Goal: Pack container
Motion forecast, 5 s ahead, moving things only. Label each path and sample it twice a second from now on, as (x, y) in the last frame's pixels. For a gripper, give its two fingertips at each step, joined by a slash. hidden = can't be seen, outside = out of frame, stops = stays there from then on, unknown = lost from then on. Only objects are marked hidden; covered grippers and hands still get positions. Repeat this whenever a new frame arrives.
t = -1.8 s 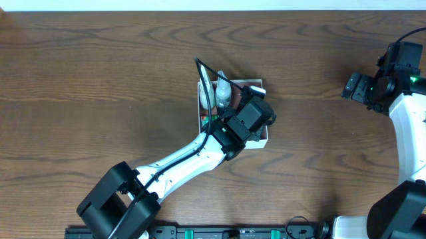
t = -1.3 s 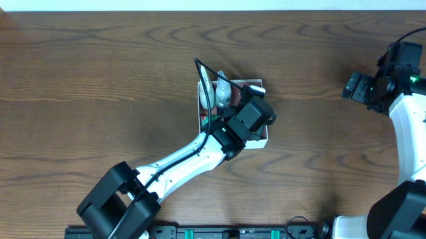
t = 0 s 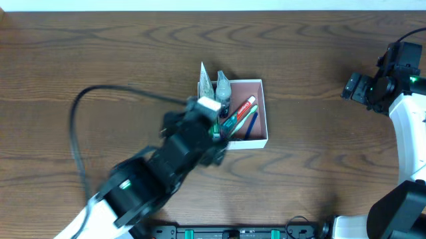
robot's left gripper: (196, 109)/(234, 128) (152, 157)/(187, 178) (181, 126)/(216, 136) (120, 109)/(158, 111) (95, 113)/(137, 113) (104, 122)/(144, 123) (113, 130)/(149, 130) stops
robot's right gripper: (349, 90)/(381, 104) (349, 90)/(381, 104) (349, 90)/(381, 104) (349, 90)/(381, 104) (349, 90)/(381, 104) (349, 90)/(381, 104) (349, 90)/(381, 104) (349, 90)/(381, 104) (349, 90)/(381, 104) (352, 76)/(391, 89) (375, 85)/(421, 96)

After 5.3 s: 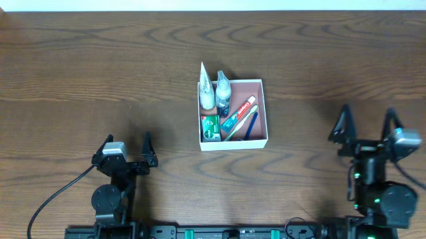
robot's right gripper: (346, 105)/(386, 109) (327, 124)/(363, 125) (316, 130)/(350, 131) (311, 133)/(345, 133) stops

